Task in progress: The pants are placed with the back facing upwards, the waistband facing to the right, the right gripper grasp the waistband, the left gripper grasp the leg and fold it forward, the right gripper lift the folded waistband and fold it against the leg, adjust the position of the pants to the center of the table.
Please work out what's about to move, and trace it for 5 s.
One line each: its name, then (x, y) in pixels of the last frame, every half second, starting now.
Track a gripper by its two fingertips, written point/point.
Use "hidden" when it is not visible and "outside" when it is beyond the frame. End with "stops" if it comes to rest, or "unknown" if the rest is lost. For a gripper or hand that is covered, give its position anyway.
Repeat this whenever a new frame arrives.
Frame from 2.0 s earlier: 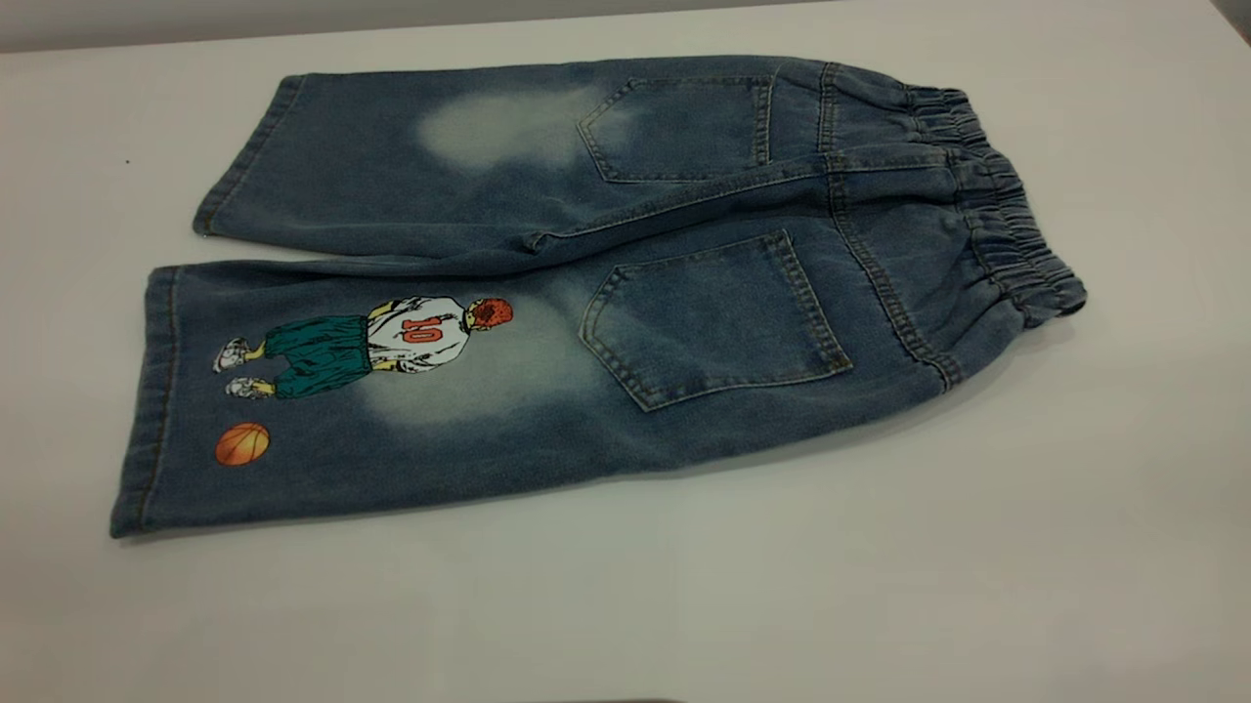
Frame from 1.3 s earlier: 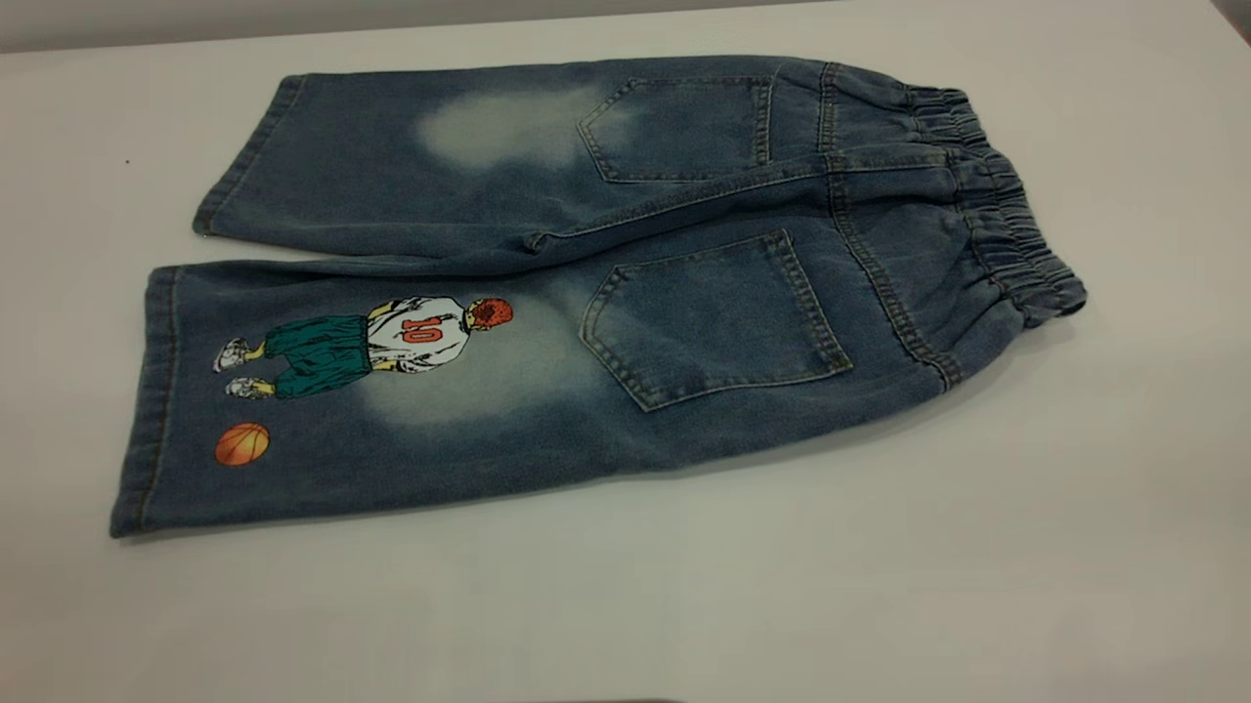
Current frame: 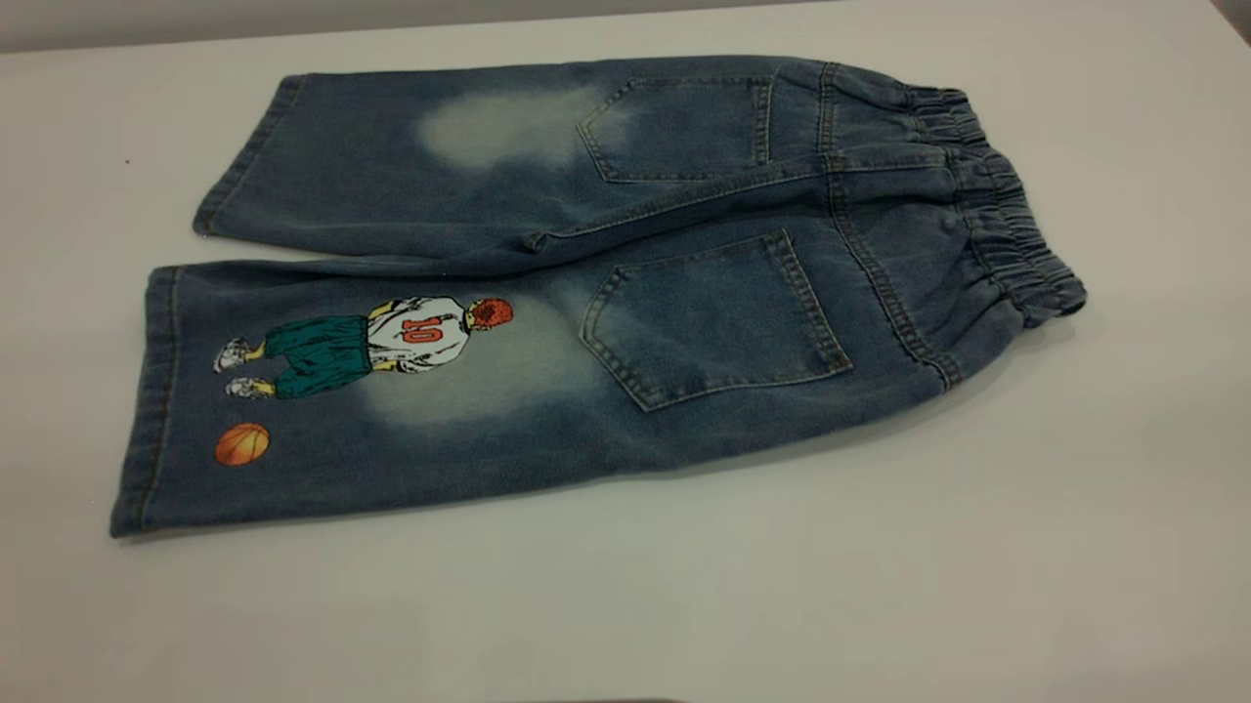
robot's left gripper: outside outside outside outside/(68, 53) outside/(73, 39) outside/(74, 36) outside/(75, 36) (4, 83)/(79, 47) (63, 366)/(141, 333) (68, 522)/(149, 498) (70, 558)/(149, 537)
robot's right gripper: outside outside (1221, 101)/outside (1074, 228)/(1169, 262) (1051, 303)/(1146, 339) (1001, 263)/(1072, 312) (984, 278)/(1046, 324) (1001, 280)/(1005, 283) stops

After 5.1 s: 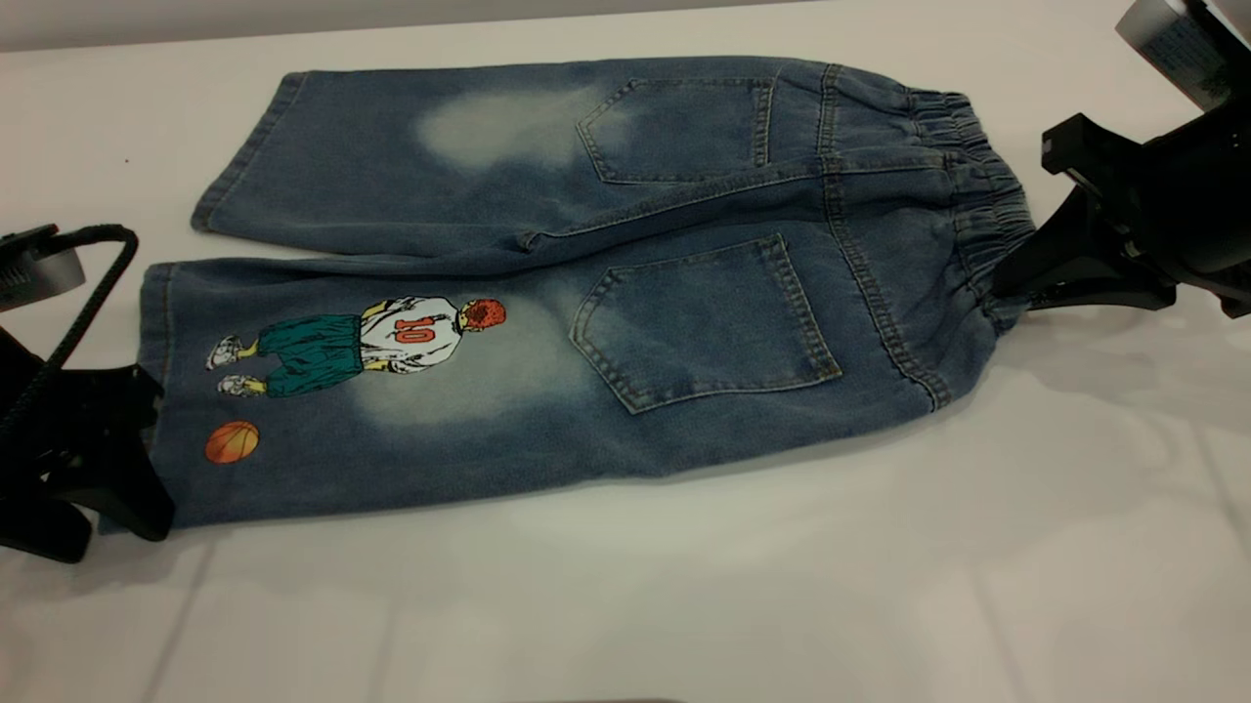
blue denim pants: (582, 285) (580, 281) (575, 233) (570, 185) (574, 154) (589, 140) (606, 128) (622, 122) (622, 123) (620, 123) (594, 126)
robot's left gripper: (74, 560)/(146, 541) (142, 515)/(148, 513) (152, 241)/(157, 240) (96, 67)/(101, 66) (150, 62)/(156, 62) (215, 48)/(219, 49) (230, 12)/(246, 17) outside (377, 75)/(427, 89) (399, 98)/(450, 106) (413, 105)/(463, 114)
robot's right gripper: (1000, 288)/(1005, 291) (997, 288)/(1002, 291) (1004, 142)/(1009, 146) (1008, 24)/(1013, 28) (962, 56)/(966, 60) (942, 52)/(946, 55) (947, 49)/(970, 65) outside (939, 67)/(1001, 96) (913, 94)/(970, 116) (889, 112)/(937, 140)

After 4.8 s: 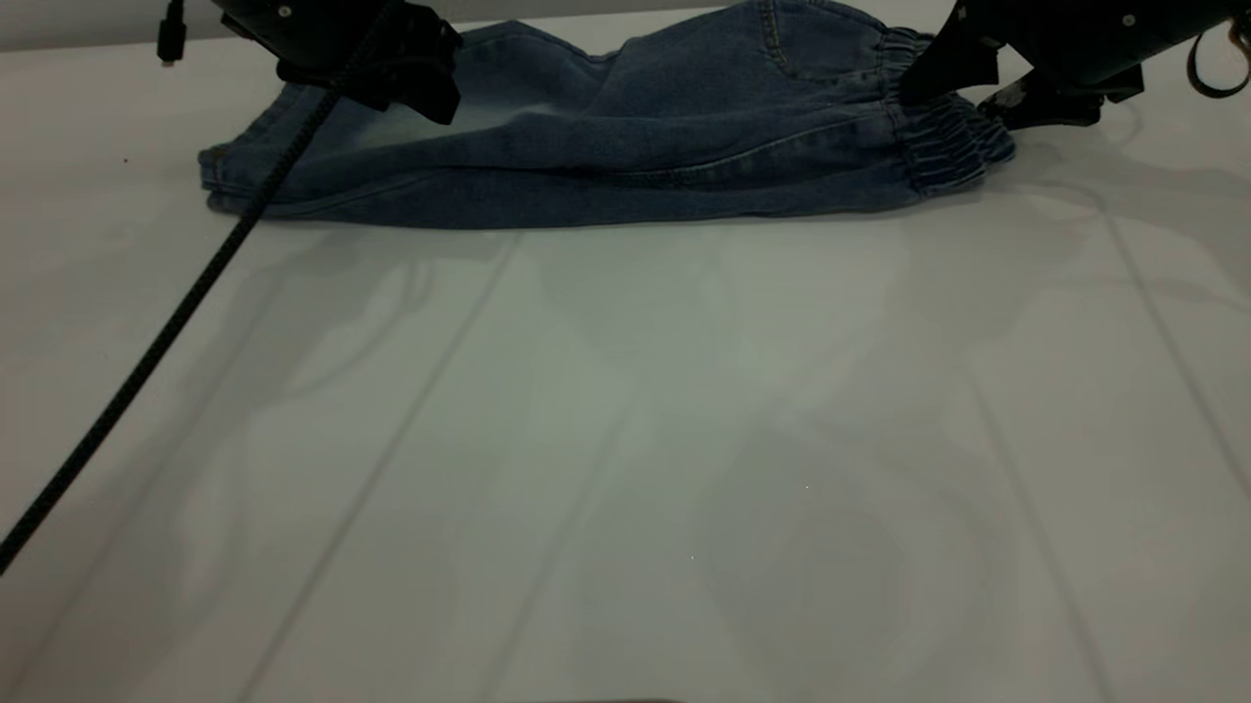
blue denim pants: (618, 123) (569, 129) (569, 129) (571, 129) (585, 131) (596, 136) stops
robot's left gripper: (398, 93)/(448, 101) (462, 98)/(511, 106) (569, 130)/(615, 140) (606, 135)/(652, 147) (610, 138)/(656, 149) (613, 120)/(657, 135) (608, 142)/(651, 156) (608, 144)/(651, 159) (608, 162)/(651, 176) stops
robot's right gripper: (900, 114)/(954, 139) (871, 121)/(909, 149) (866, 124)/(903, 152) (837, 154)/(850, 162) (888, 91)/(890, 92) (916, 19)/(922, 24) (935, 72)/(997, 109) (927, 141)/(983, 175) (899, 113)/(950, 152) (849, 89)/(887, 141) (851, 129)/(856, 135)

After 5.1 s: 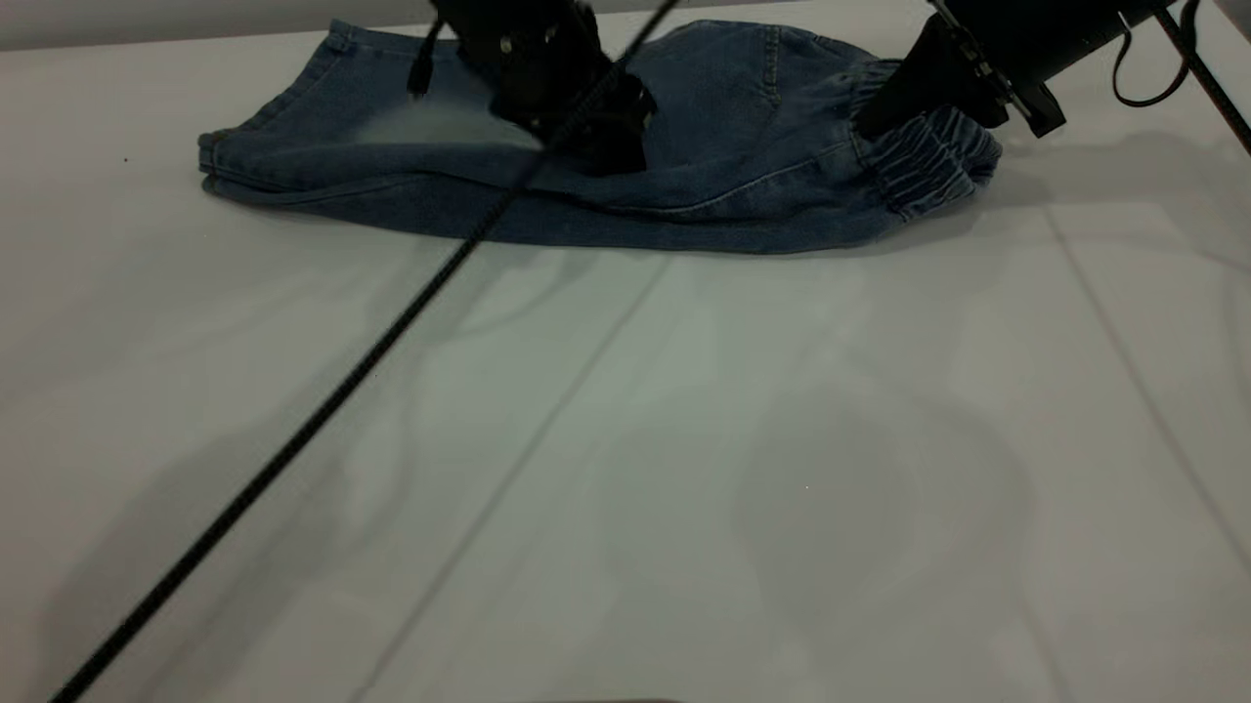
blue denim pants: (602, 143) (662, 134) (658, 120) (621, 112) (608, 114) (568, 116) (531, 119) (506, 127) (480, 134) (459, 139) (454, 130)
robot's left gripper: (609, 150)/(651, 164) (443, 53)/(489, 66) (441, 169)/(484, 181) (519, 186)/(562, 199) (493, 71)/(537, 91) outside outside outside outside outside outside
robot's right gripper: (856, 135)/(859, 138) (957, 65)/(961, 68) outside outside outside outside outside outside outside outside outside

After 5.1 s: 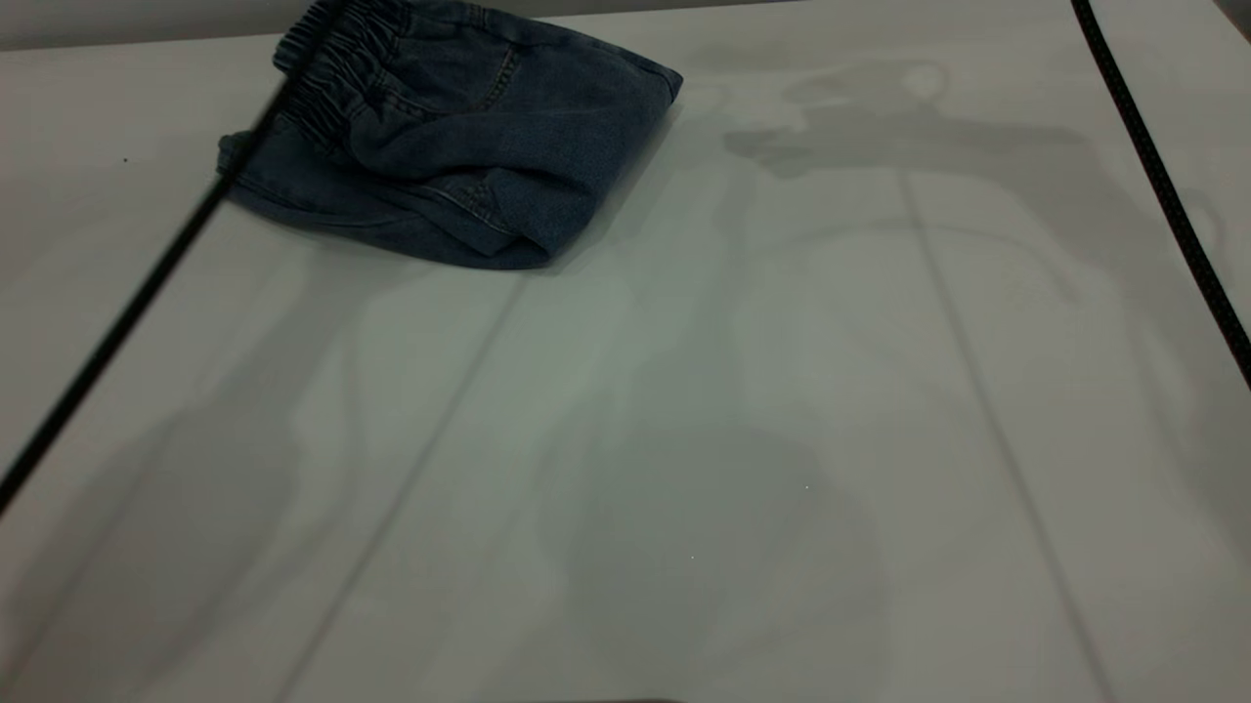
blue denim pants: (453, 129) (449, 129) (430, 143) (426, 141) (426, 148) (451, 151) (543, 161) (568, 164) stops
robot's left gripper: outside (345, 34)/(385, 63) (285, 115)/(322, 143) (304, 4)/(350, 26) (397, 123)/(413, 153) (444, 173)/(464, 199) (565, 196)/(604, 213) (602, 26)/(644, 42) outside outside outside

